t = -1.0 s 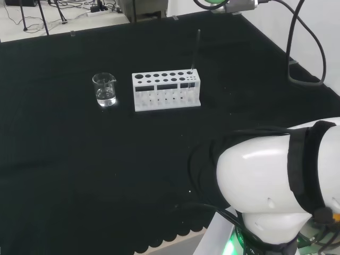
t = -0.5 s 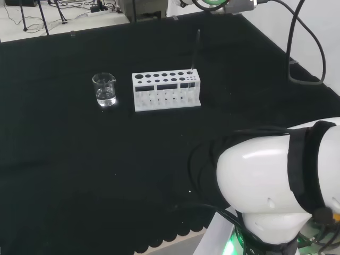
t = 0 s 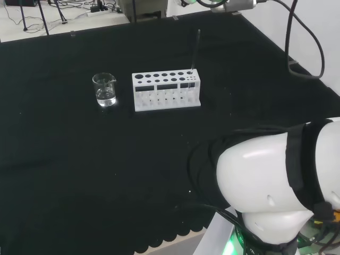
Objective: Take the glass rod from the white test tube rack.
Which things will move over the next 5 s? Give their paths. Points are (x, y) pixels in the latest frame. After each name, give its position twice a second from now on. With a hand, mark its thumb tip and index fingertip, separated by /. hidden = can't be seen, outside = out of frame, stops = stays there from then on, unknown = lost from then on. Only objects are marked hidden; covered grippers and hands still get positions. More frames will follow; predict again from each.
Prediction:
robot hand: (184, 4)/(181, 0) outside outside outside outside outside (196, 12)/(199, 0) (191, 23)/(195, 4) (192, 33)/(196, 14) (194, 38)/(197, 22) (195, 41)/(197, 28)

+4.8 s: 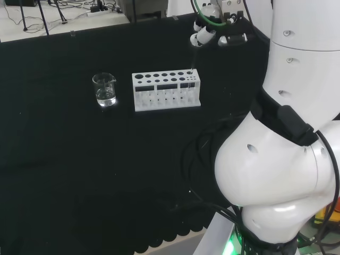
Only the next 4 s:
glass rod: (193, 64) (193, 64) (193, 64) (191, 63) (189, 63) (189, 61) (189, 49) (185, 37) (181, 26)
robot hand: (195, 41)/(197, 27) (194, 40)/(197, 29) (194, 41)/(194, 32) (193, 40)/(190, 33) (191, 39)/(188, 34) (190, 40)/(188, 35) (189, 32)/(187, 27) (188, 20)/(185, 17) (186, 9)/(183, 7)

